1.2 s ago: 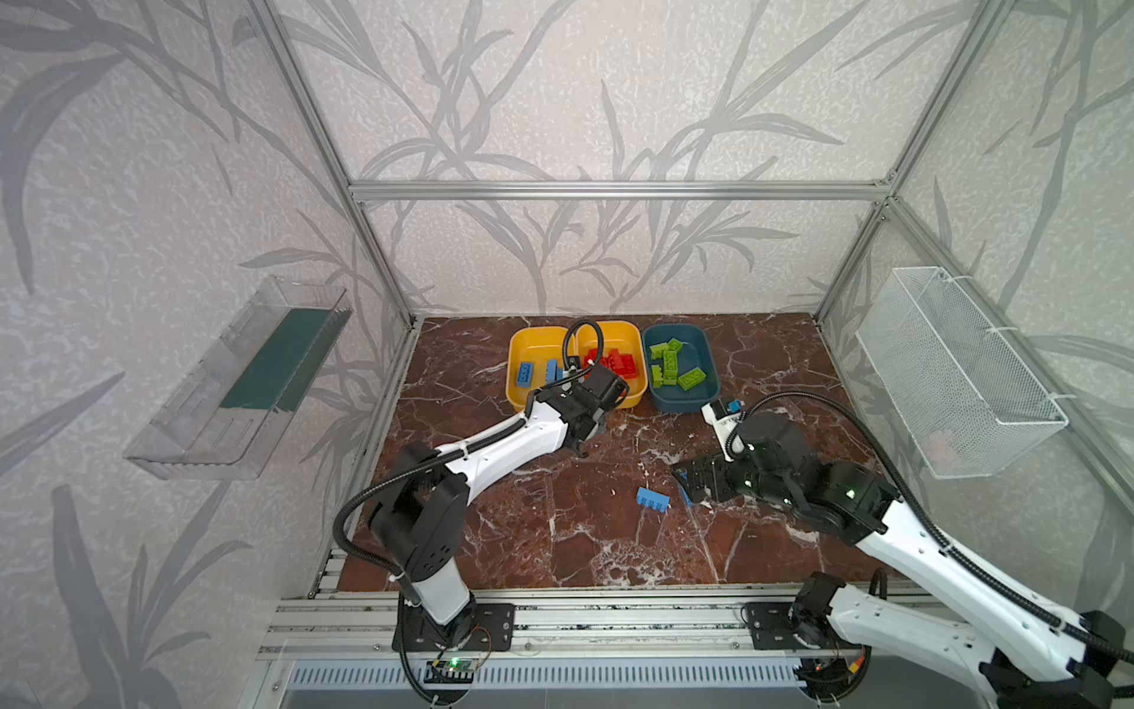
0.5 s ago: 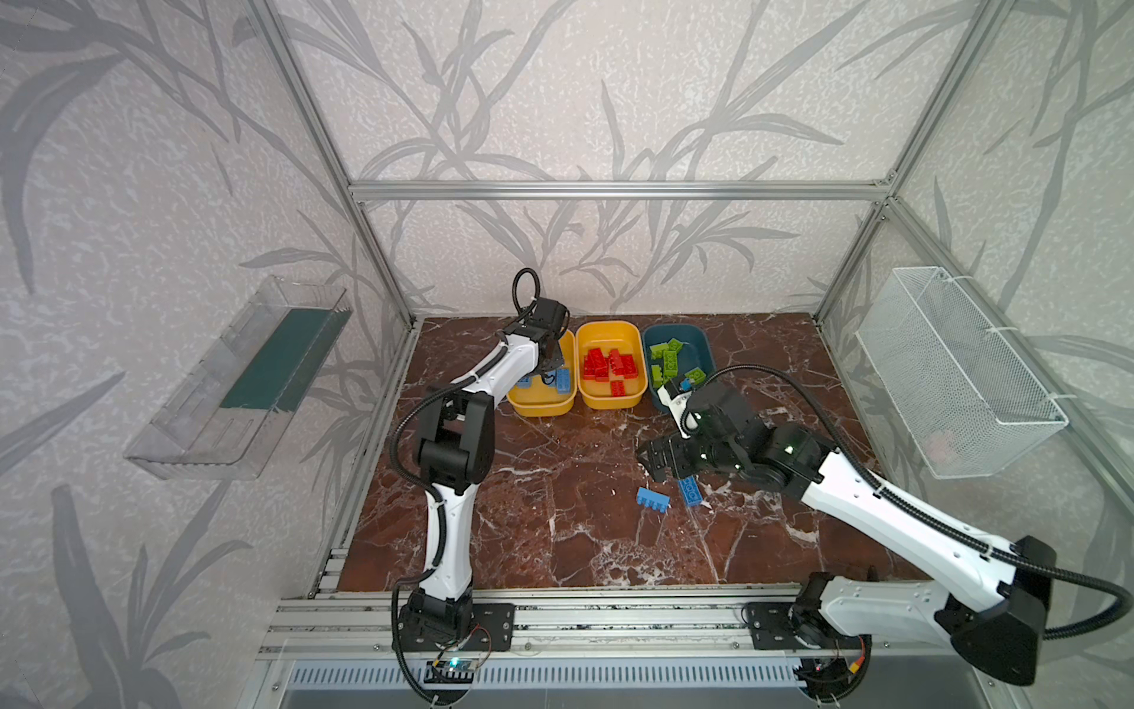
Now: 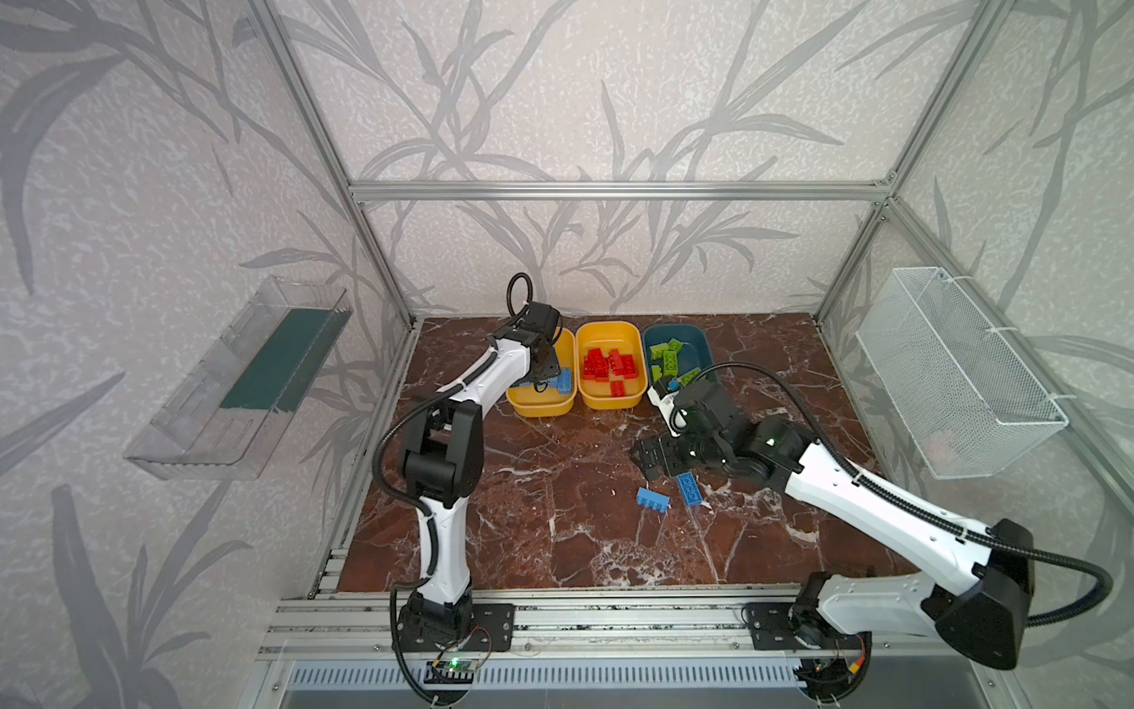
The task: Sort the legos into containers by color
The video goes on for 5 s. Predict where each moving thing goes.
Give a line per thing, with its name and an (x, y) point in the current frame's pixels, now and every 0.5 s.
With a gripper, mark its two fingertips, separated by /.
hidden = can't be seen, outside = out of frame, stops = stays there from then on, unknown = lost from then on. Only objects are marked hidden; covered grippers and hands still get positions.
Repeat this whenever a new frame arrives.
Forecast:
blue lego brick: (654, 500) (654, 500) (650, 499) (644, 492) (620, 468) (576, 433) (532, 397) stops
blue lego brick: (687, 489) (687, 489) hidden (687, 489) (687, 489) (687, 489) (687, 489) hidden hidden (687, 489) (672, 472)
robot's left gripper: (521, 376)/(548, 368) (518, 448)/(562, 440) (495, 478)/(538, 464) (492, 480)/(534, 465) (488, 477)/(531, 460) (482, 463)/(525, 443) (475, 461)/(519, 440) (499, 464)/(541, 448) (539, 473)/(580, 464) (555, 475)/(597, 469) (536, 465)/(580, 456)
robot's right gripper: (630, 455)/(669, 438) (640, 491)/(676, 472) (645, 510)/(662, 500) (642, 512)/(654, 505) (615, 479)/(623, 475) (545, 387)/(552, 382) (547, 393)/(571, 382) (612, 421)/(638, 408) (676, 496)/(705, 487) (682, 495)/(704, 490) (669, 473)/(681, 470)

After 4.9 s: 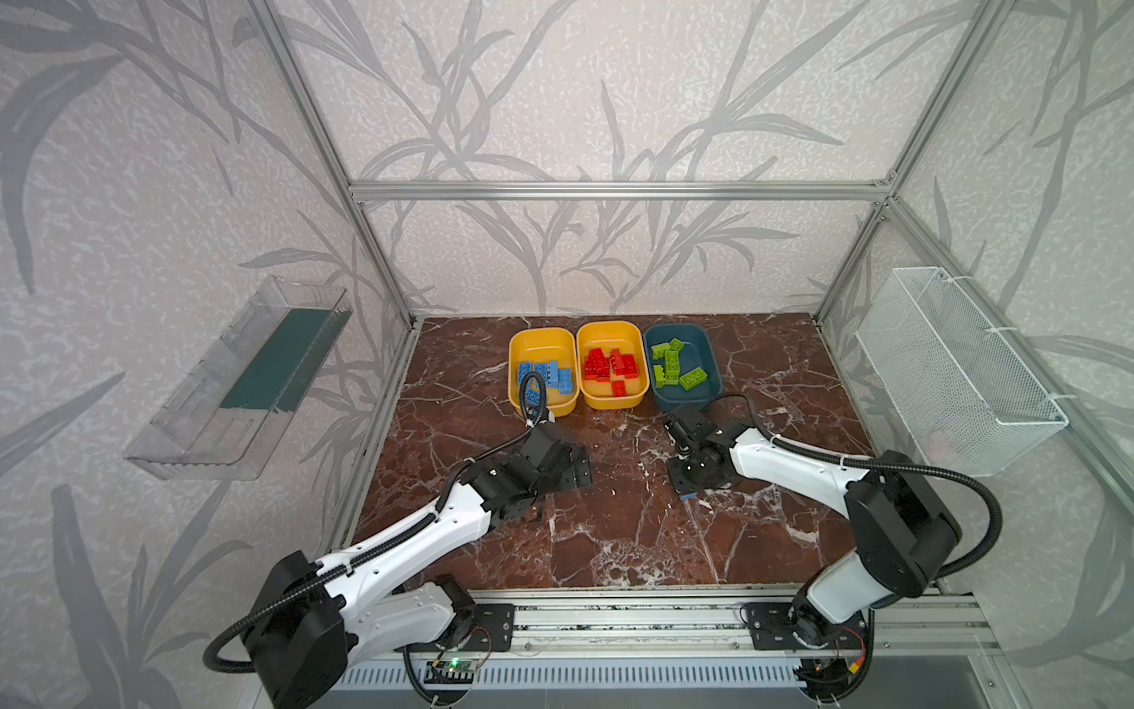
blue lego brick: (686, 487) (617, 412) (583, 398) (555, 392) stops
robot's left gripper: (543, 466)/(587, 459) (506, 457)/(547, 440) (491, 461)/(532, 441) (484, 462)/(526, 440) (488, 441)/(532, 428) (456, 420)/(501, 414) (433, 423)/(477, 412) stops
robot's right gripper: (676, 483)/(688, 480) (614, 413)/(625, 411) (549, 360)/(559, 357) (543, 378)/(571, 369) (608, 420)/(639, 402) (701, 445)/(744, 430) (738, 431)/(782, 427) (730, 415)/(771, 411) stops

